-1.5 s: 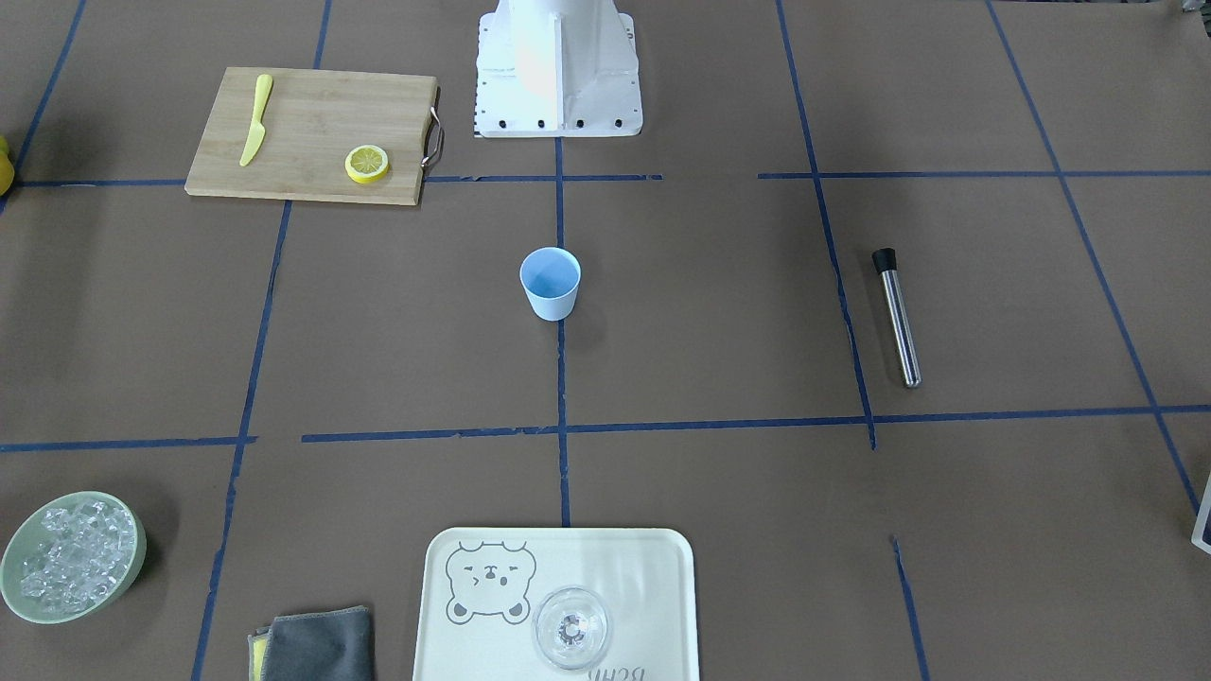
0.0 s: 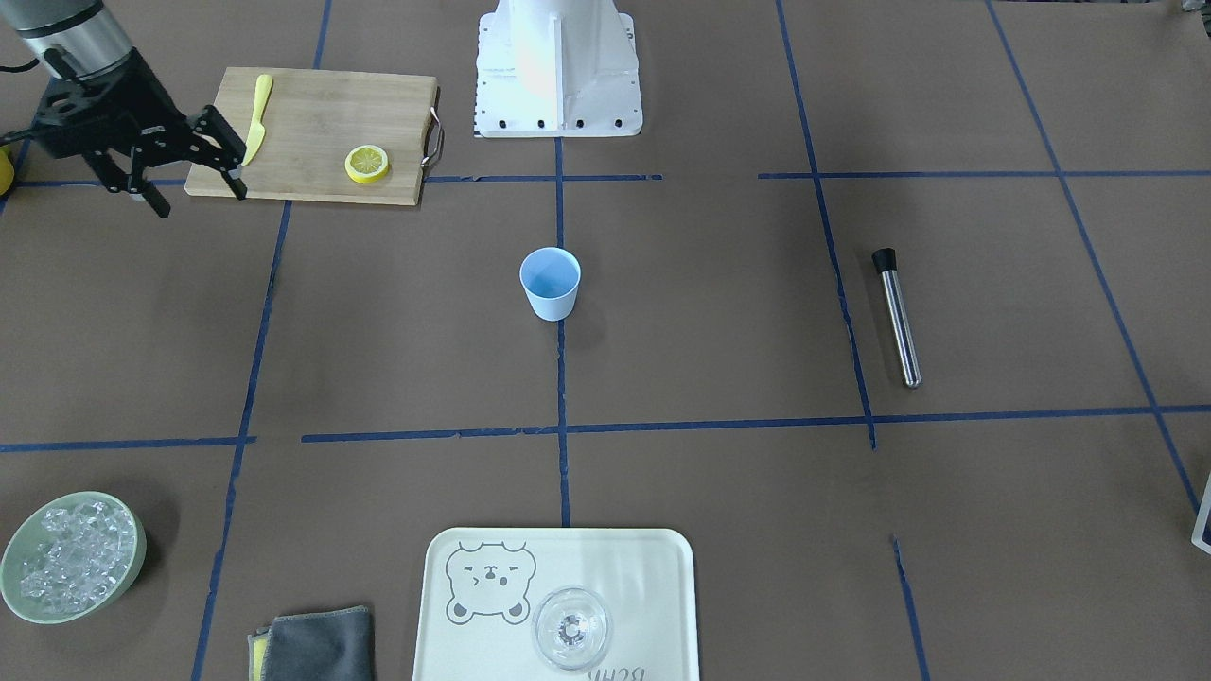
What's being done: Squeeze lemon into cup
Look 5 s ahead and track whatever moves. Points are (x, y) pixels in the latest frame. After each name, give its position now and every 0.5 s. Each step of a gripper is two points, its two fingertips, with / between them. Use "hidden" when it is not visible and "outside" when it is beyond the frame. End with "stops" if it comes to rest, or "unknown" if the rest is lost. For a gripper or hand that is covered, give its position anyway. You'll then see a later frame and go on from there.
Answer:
robot's right gripper: (246, 198)/(175, 213) (339, 175)/(274, 183) (390, 165)/(327, 170) (393, 171)/(331, 175) (395, 169)/(333, 173) (394, 170)/(339, 173) (392, 171)/(341, 175) (393, 170)/(343, 173) (389, 172)/(349, 174) (390, 169)/(349, 171) (397, 155)/(356, 159)

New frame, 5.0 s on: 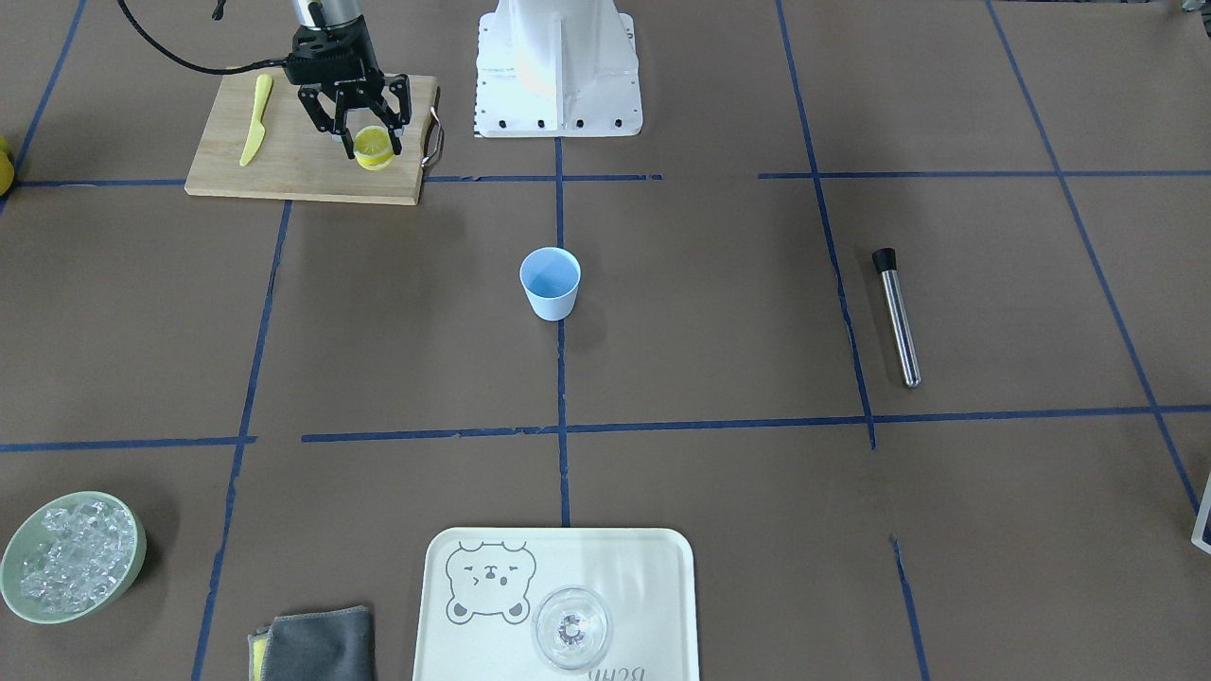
lemon slice: (373, 142) (383, 144) (435, 169) (493, 198) (531, 220) (536, 232) (541, 244) (546, 244) (548, 243) (549, 255) (549, 275)
lemon slice: (375, 153) (385, 155) (436, 181) (494, 210) (527, 234) (518, 247) (510, 261) (545, 282) (555, 289) hidden hidden
robot's right gripper: (398, 155)/(357, 158) (408, 156)/(366, 159) (471, 183)/(426, 182) (534, 219)/(485, 217) (557, 243)/(507, 240) (564, 259)/(516, 255) (562, 270)/(524, 267) (560, 269)/(532, 267) (567, 267)/(529, 265) (574, 265)/(524, 262) (584, 253)/(511, 251)

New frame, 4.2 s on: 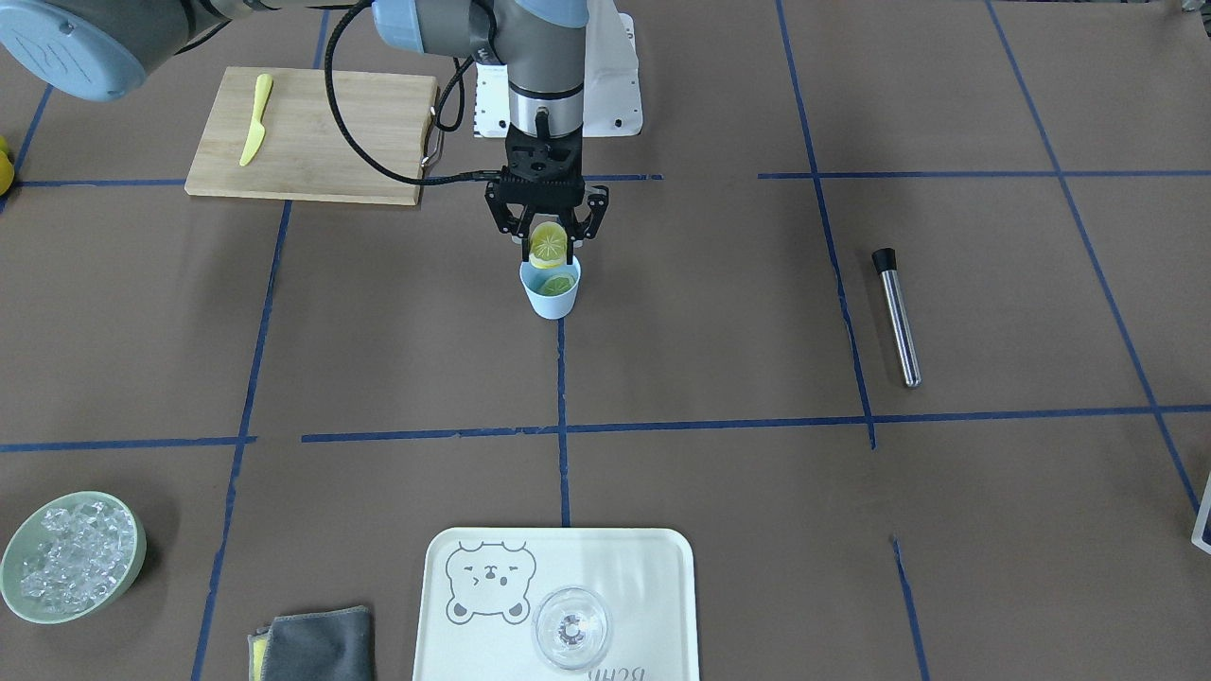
lemon slice: (549, 242) (549, 262) (549, 282) stops
robot's left gripper: outside outside outside outside outside (1203, 312)/(1117, 287) (1071, 329)/(1002, 313) (987, 350)/(938, 342) (960, 370)/(915, 365) (940, 364)/(897, 359) (931, 358)/(888, 353)
robot's right gripper: (568, 267)/(529, 264) (586, 260)/(515, 255) (567, 259)/(491, 259) (414, 314)/(325, 327) (109, 352)/(3, 375) outside outside stops

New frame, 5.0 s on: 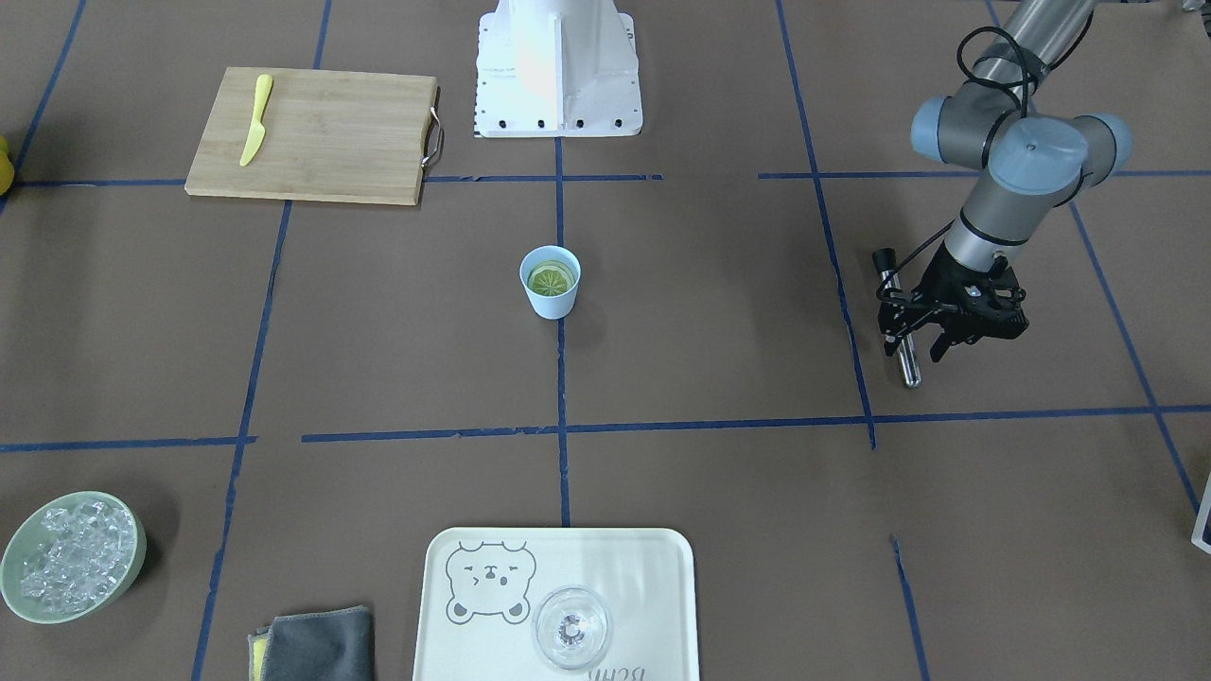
steel muddler with black tip: (897, 316) (897, 316) (897, 316) (895, 315) (863, 310) (796, 299) (679, 238) (604, 207) (578, 215) (552, 223) (539, 231)
robot's left gripper: (930, 358)/(888, 352) (927, 356)/(884, 350) (923, 356)/(881, 350) (909, 356)/(888, 353) (886, 360)/(865, 355) (804, 357)/(782, 344) (680, 255)/(663, 232) (580, 197)/(566, 174) (552, 209)/(539, 190) (531, 222)/(517, 203) (529, 236)/(515, 218)

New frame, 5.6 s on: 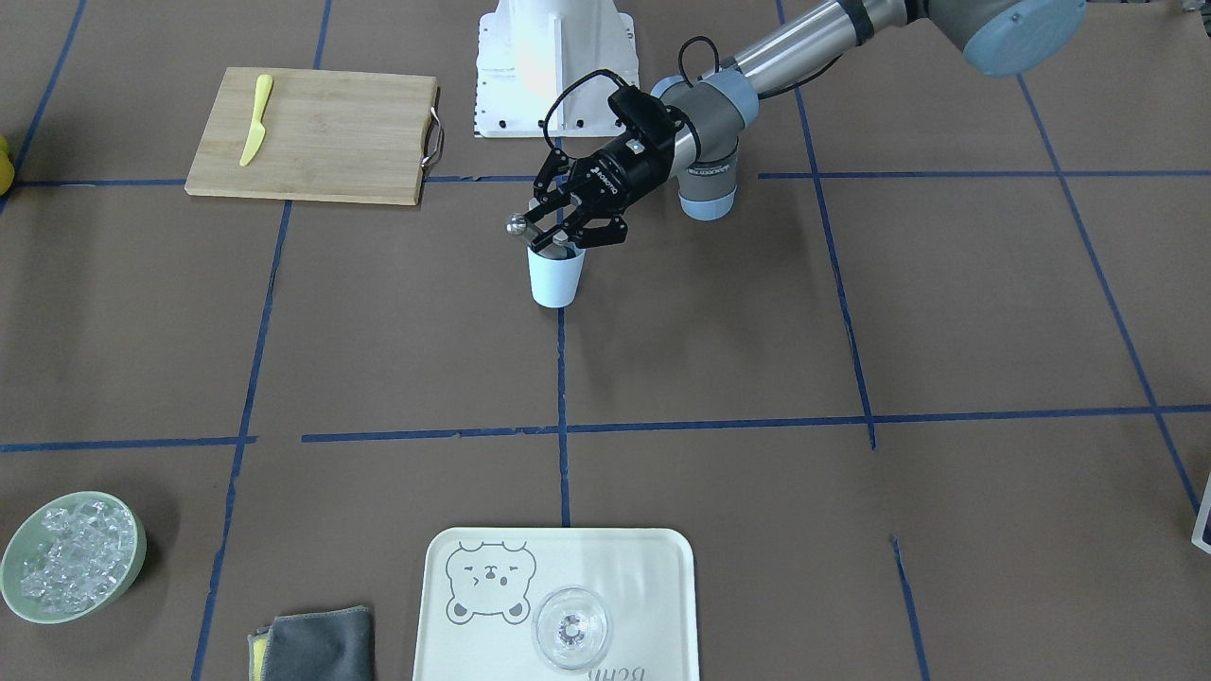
steel muddler with black tip: (539, 242) (531, 222) (581, 242) (638, 267) (772, 300) (909, 327) (926, 328) (943, 329) stops
robot's left gripper: (530, 247)/(516, 230) (521, 218)/(506, 199) (574, 237)/(556, 217) (659, 300)/(638, 285) (809, 366)/(787, 356) (948, 367)/(924, 362) (989, 357)/(966, 358) (979, 365)/(958, 369) (954, 360)/(933, 361) (958, 358)/(930, 359) (971, 347)/(906, 345)

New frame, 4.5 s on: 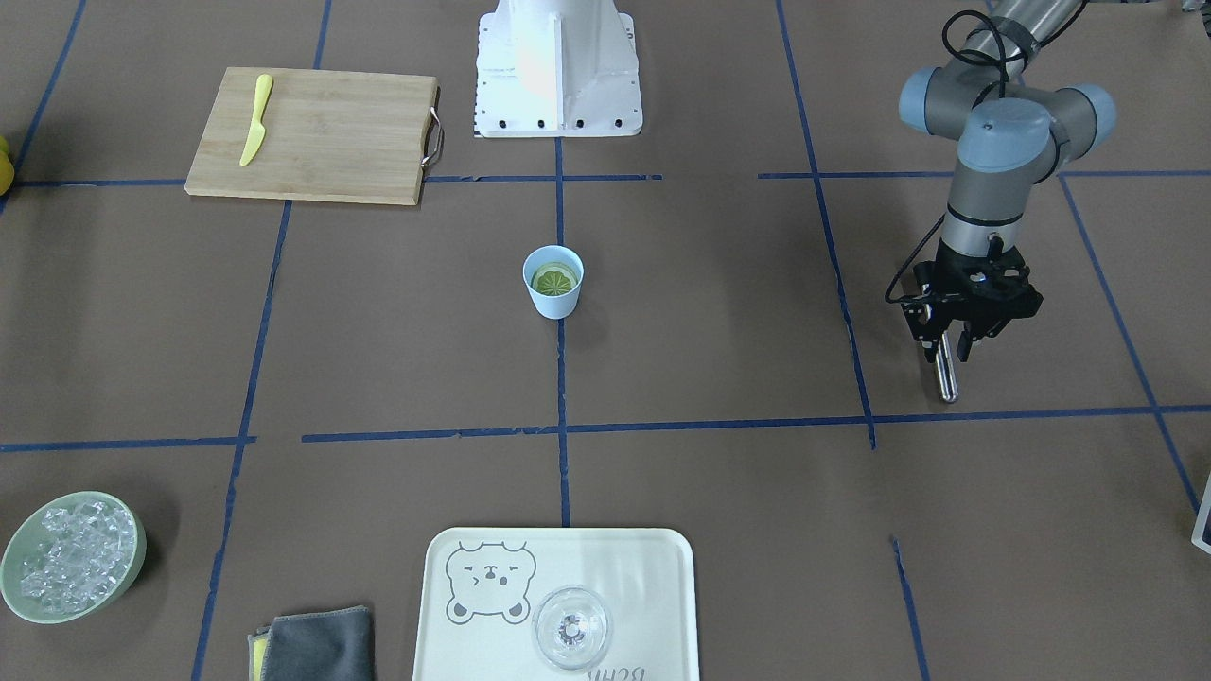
robot's left gripper: (957, 359)/(931, 359) (970, 348)/(908, 347) (1125, 342)/(1039, 323) outside outside outside outside outside stops

